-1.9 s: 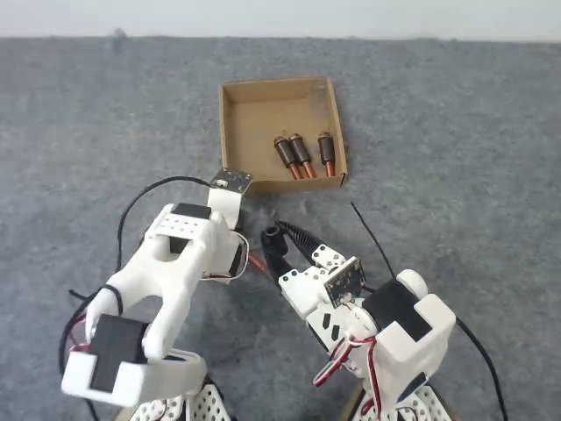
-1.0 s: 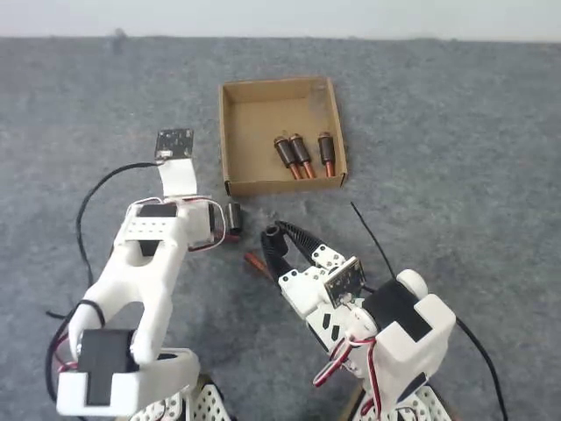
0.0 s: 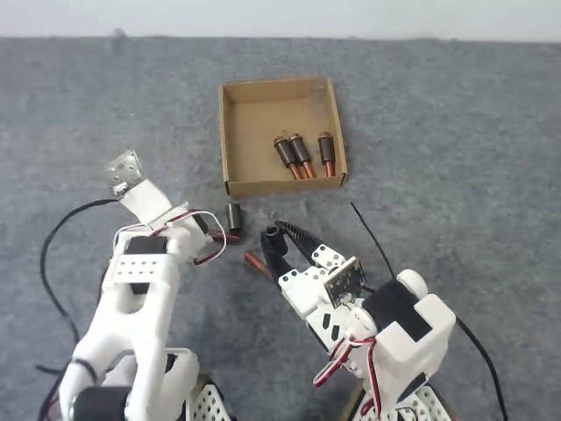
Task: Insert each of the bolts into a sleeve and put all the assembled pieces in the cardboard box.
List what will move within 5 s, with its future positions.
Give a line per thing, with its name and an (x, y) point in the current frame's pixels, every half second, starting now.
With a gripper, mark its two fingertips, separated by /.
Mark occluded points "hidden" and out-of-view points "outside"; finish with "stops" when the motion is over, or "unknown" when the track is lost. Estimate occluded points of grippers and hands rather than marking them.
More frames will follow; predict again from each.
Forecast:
copper bolt: (214, 235) (212, 229) (211, 222) (210, 221) (210, 221) (205, 222) (191, 211) (187, 189) (173, 167) (207, 170) (226, 174)
black sleeve: (275, 239) (275, 239) (275, 239) (275, 239) (275, 239) (275, 239) (275, 239) (276, 242) (276, 242) (265, 232) (256, 232)
left gripper: (179, 240)/(196, 225) (186, 232)/(203, 217) (193, 224)/(210, 209) (195, 220)/(212, 205) (198, 219)/(210, 209) (196, 216)/(207, 210) (183, 202)/(194, 198) (178, 181)/(190, 176) (163, 157)/(176, 152) (198, 161)/(212, 158) (217, 167)/(232, 164)
right gripper: (265, 234)/(280, 225) (265, 234)/(280, 225) (265, 234)/(280, 225) (265, 234)/(280, 225) (265, 234)/(280, 225) (265, 234)/(280, 225) (265, 234)/(280, 225) (265, 236)/(280, 225) (265, 236)/(280, 225) (253, 227)/(268, 216) (244, 226)/(259, 215)

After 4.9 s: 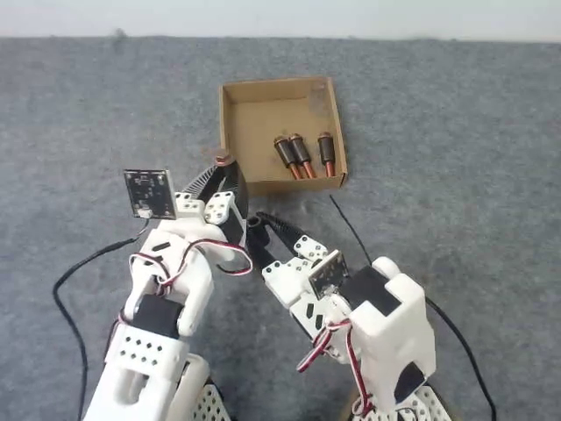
copper bolt: (225, 173) (229, 179) (236, 190) (234, 188) (234, 188) (214, 194) (209, 215) (208, 224) (208, 232) (209, 237) (209, 240)
black sleeve: (257, 231) (252, 237) (254, 241) (256, 242) (259, 241) (265, 249) (276, 247) (289, 249) hidden hidden hidden
left gripper: (216, 166)/(231, 162) (220, 173)/(235, 170) (227, 184)/(242, 181) (224, 181)/(239, 178) (224, 181)/(239, 178) (203, 186)/(218, 182) (199, 207)/(213, 203) (198, 216)/(212, 212) (199, 223)/(213, 219) (200, 227)/(215, 225) (202, 228)/(216, 227)
right gripper: (245, 225)/(260, 214) (240, 231)/(255, 220) (243, 235)/(258, 225) (245, 236)/(259, 225) (247, 234)/(262, 224) (252, 245)/(266, 233) (263, 243)/(279, 232) (275, 243)/(291, 231) (294, 263)/(310, 252) (315, 257)/(332, 249) (332, 247)/(350, 241)

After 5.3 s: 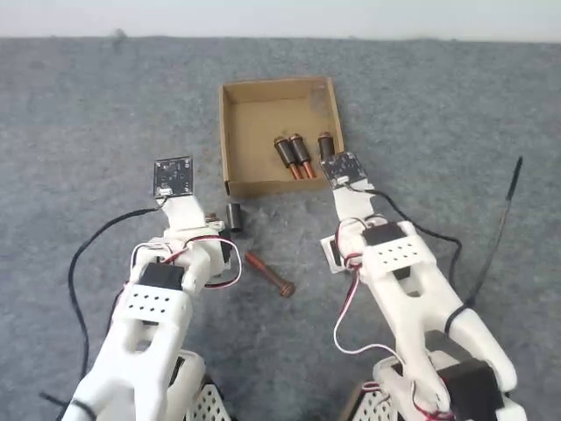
copper bolt: (209, 239) (210, 239) (210, 239) (210, 239) (206, 234) (204, 230) (204, 230) (201, 229) (199, 225) (196, 204) (196, 180)
black sleeve: hidden hidden hidden hidden hidden hidden hidden hidden (270, 197) (259, 231) (257, 235)
left gripper: (202, 227)/(216, 226) (203, 227)/(217, 226) (203, 227)/(217, 226) (203, 227)/(217, 226) (199, 222)/(213, 220) (196, 218)/(210, 216) (196, 218)/(210, 216) (193, 217)/(207, 214) (190, 212)/(204, 209) (186, 192)/(200, 189) (187, 172)/(201, 168)
right gripper: (340, 243)/(358, 237) (341, 245)/(359, 238) (342, 247)/(360, 240) (343, 248)/(361, 241) (339, 238)/(356, 231) (325, 222)/(342, 215) (303, 192)/(320, 184) (280, 176)/(298, 168) (260, 197)/(279, 188) (249, 230)/(268, 220) (246, 235)/(265, 225)

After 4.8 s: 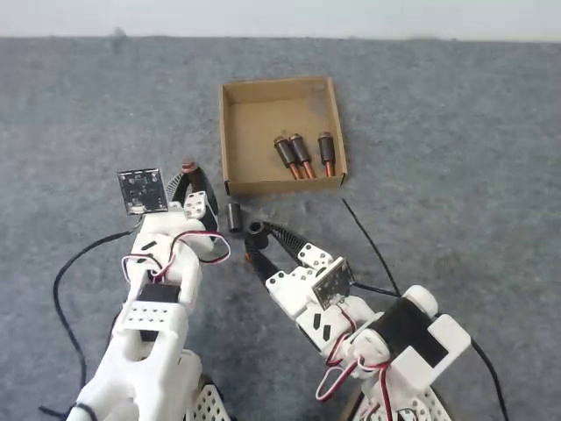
copper bolt: (193, 182) (202, 177) (230, 183) (241, 188) (246, 194) (251, 200) (255, 208) (259, 217) (267, 220) hidden (271, 220)
black sleeve: (257, 234) (257, 237) (255, 239) (254, 239) (257, 238) (260, 236) (261, 232) (262, 229) (268, 225) stops
left gripper: (183, 173)/(197, 169) (192, 170)/(206, 166) (220, 179)/(235, 178) (230, 183)/(246, 183) (236, 189)/(252, 189) (241, 195)/(257, 195) (243, 199)/(265, 201) (245, 203)/(274, 207) (248, 206)/(279, 211) (244, 196)/(273, 198) (170, 182)/(183, 180)
right gripper: (246, 234)/(265, 225) (246, 237)/(265, 227) (245, 239)/(263, 229) (244, 239)/(262, 230) (246, 238)/(265, 229) (250, 236)/(268, 227) (253, 234)/(272, 224) (256, 232)/(275, 221) (261, 225)/(279, 215) (264, 221)/(281, 212) (264, 221)/(281, 212)

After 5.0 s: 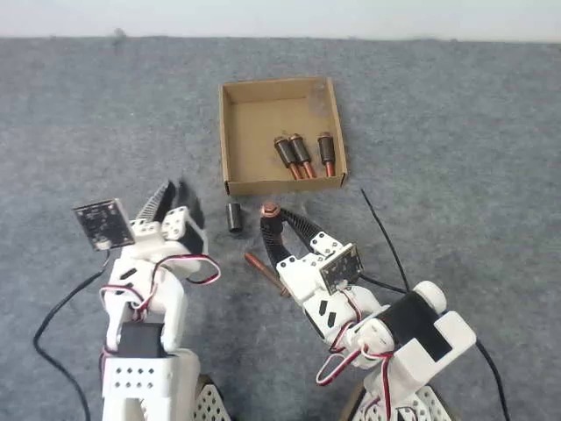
copper bolt: (271, 220) (280, 217) (283, 171) (300, 132) (308, 136) (306, 152) (303, 153) hidden (303, 153) stops
black sleeve: (272, 223) (280, 218) (283, 171) (299, 129) (306, 132) hidden (302, 147) hidden (302, 147) stops
left gripper: (170, 182)/(183, 180) (160, 215)/(166, 213) (166, 231)/(173, 230) (169, 238)/(175, 237) (169, 238)/(175, 237) (169, 238)/(175, 237) (166, 239)/(172, 238) (157, 250)/(163, 248) (151, 258)/(157, 256) (136, 254)/(142, 252) (126, 248)/(132, 246)
right gripper: (264, 221)/(281, 212) (271, 216)/(289, 207) (274, 169)/(293, 161) (290, 130)/(308, 122) (298, 135)/(316, 128) (299, 149)/(317, 142) (299, 147)/(323, 140) (280, 162)/(303, 153) (248, 197)/(269, 185) (234, 213)/(255, 200) (221, 229)/(241, 216)

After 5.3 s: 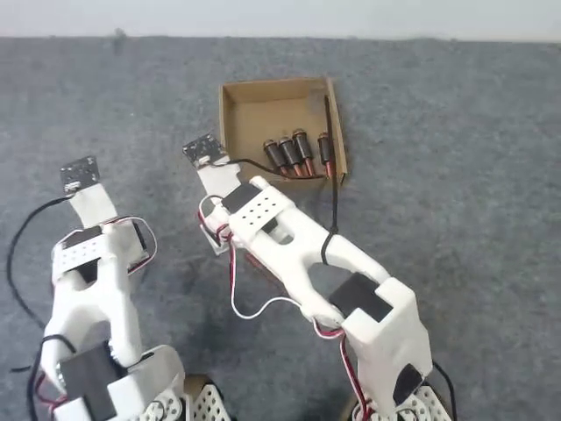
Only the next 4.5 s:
left gripper: (126, 247)/(132, 245) (126, 247)/(132, 245) (126, 247)/(132, 245) (126, 247)/(132, 245) (126, 247)/(132, 245) (127, 247)/(134, 244) (129, 246)/(135, 244) (131, 246)/(137, 243) (187, 257)/(192, 259) (235, 276)/(236, 284)
right gripper: (224, 230)/(245, 217) (227, 216)/(248, 205) (226, 222)/(246, 210) (224, 221)/(243, 210) (226, 219)/(243, 210) (263, 223)/(280, 216) (309, 228)/(326, 222) (355, 233)/(373, 228) (408, 266)/(426, 265) (439, 287)/(457, 289)

